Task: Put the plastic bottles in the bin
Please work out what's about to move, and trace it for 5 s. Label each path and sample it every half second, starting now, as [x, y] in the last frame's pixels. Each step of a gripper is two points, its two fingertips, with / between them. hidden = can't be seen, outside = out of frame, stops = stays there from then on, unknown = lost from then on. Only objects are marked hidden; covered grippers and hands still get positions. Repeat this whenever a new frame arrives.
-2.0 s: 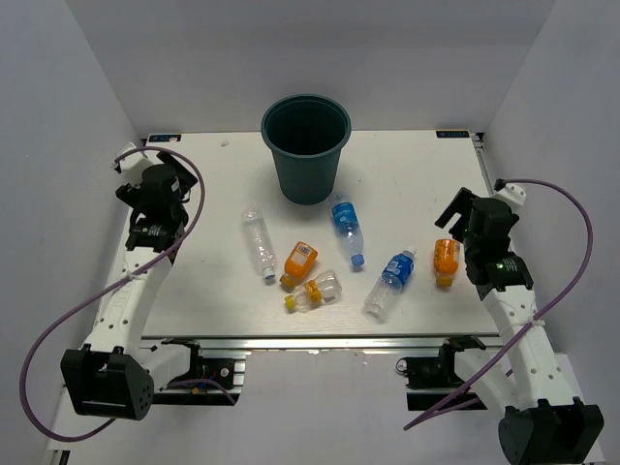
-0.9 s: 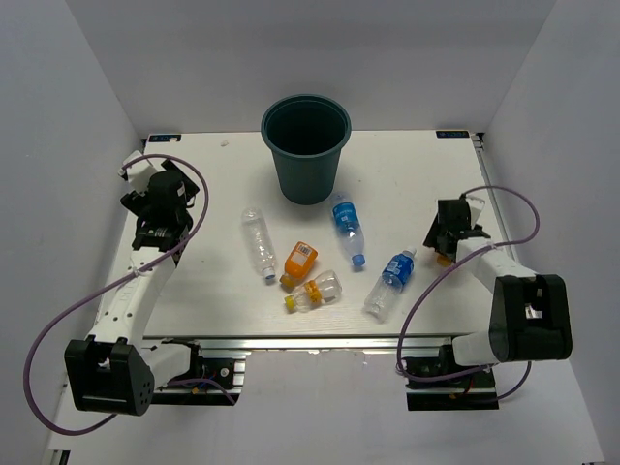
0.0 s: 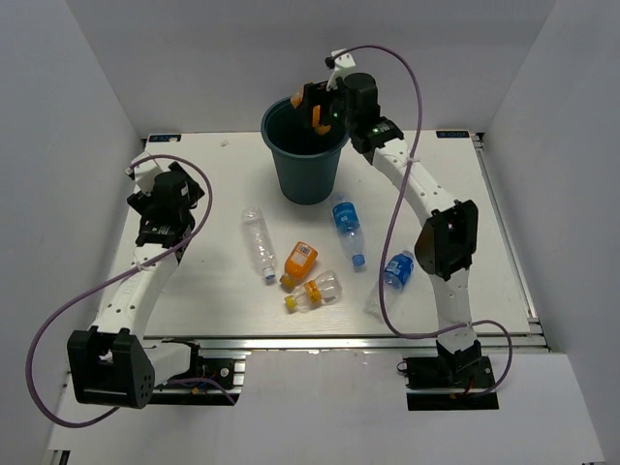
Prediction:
clear unlabelled bottle: [258, 242] [258, 242] [258, 242] [250, 207] [256, 110] [290, 85] [302, 156] [302, 156] [302, 156] [302, 156] hidden
blue-label bottle with white cap: [389, 285] [389, 285] [389, 285] [389, 285] [389, 285] [389, 285] [389, 285] [389, 284] [391, 267] [391, 165] [336, 132]
robot's left gripper: [157, 204]/[184, 184] [187, 203]/[212, 186] [242, 235]/[268, 224] [235, 217]/[251, 209] [231, 86]/[250, 77] [282, 71]/[310, 62] [251, 89]/[284, 81] [204, 203]/[234, 190] [202, 201]/[232, 187] [207, 198]/[237, 184] [218, 201]/[248, 190]
robot's right gripper: [297, 108]/[323, 100] [321, 130]/[349, 116] [395, 190]/[426, 191] [413, 193]/[443, 198] [412, 199]/[442, 202] [404, 203]/[433, 204] [400, 216]/[426, 222] [390, 258]/[415, 270] [385, 267]/[397, 274] [384, 142]/[399, 145] [301, 82]/[328, 75]

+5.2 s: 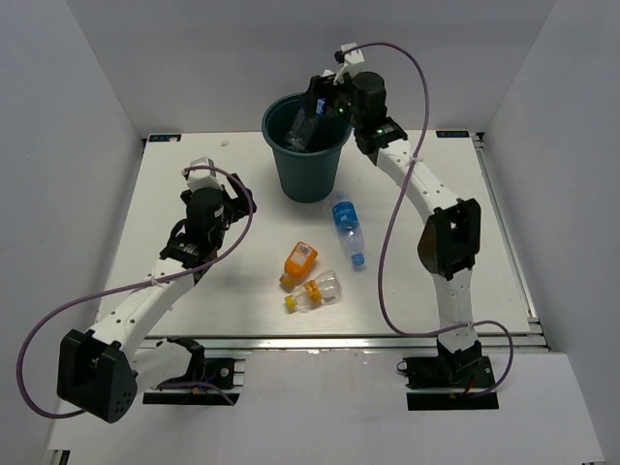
blue-label bottle with white cap: [309, 115] [318, 118] [318, 118] [318, 118] [317, 118] [316, 120] [317, 124] [321, 132] [324, 137] stops
blue-label bottle with blue cap: [347, 229] [347, 229] [347, 229] [347, 222] [339, 189] [302, 106] [291, 113] [294, 138] [300, 153] stops
orange juice bottle: [298, 264] [298, 264] [298, 264] [298, 264] [298, 264] [298, 264] [298, 264] [298, 264] [298, 264] [293, 263] [283, 247]
robot's left gripper: [219, 201]/[249, 191] [220, 204]/[250, 195] [219, 204]/[249, 195] [215, 205]/[245, 195] [213, 206]/[244, 196] [212, 206]/[243, 196] [213, 208]/[243, 197] [222, 205]/[252, 198] [277, 223]/[301, 230] [288, 253]/[313, 264] [275, 242]/[296, 249]
robot's right gripper: [299, 96]/[326, 89] [336, 119]/[367, 108] [337, 204]/[363, 198] [340, 222]/[352, 221] [341, 196]/[351, 193] [301, 103]/[311, 97] [283, 126]/[291, 120] [278, 122]/[297, 106] [328, 144]/[354, 129] [364, 201]/[391, 193] [367, 204]/[395, 196]

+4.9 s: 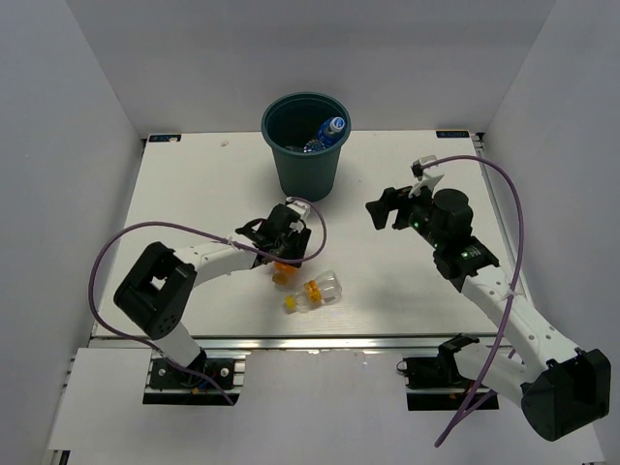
orange juice bottle: [288, 262] [278, 231] hidden [298, 134] stops
clear bottle with yellow cap: [315, 292] [315, 292] [315, 292] [315, 292] [315, 292] [315, 296] [309, 267] [301, 187] [295, 114] [291, 118] [291, 118]
robot's left gripper: [281, 250]/[301, 258] [255, 155]/[282, 155] [277, 106]/[303, 104] [264, 98]/[297, 94] [204, 179]/[237, 168] [182, 211]/[210, 194] [186, 210]/[213, 194] [185, 210]/[212, 193] [185, 210]/[212, 193] [189, 208]/[216, 193] [193, 209]/[220, 194]
robot's right gripper: [367, 203]/[395, 195] [368, 206]/[396, 198] [363, 218]/[389, 208] [350, 244]/[367, 223] [323, 285]/[326, 254] [312, 302]/[314, 273] [306, 284]/[312, 265] [282, 141]/[299, 123] [286, 109]/[315, 98] [312, 116]/[341, 102] [400, 226]/[429, 231]

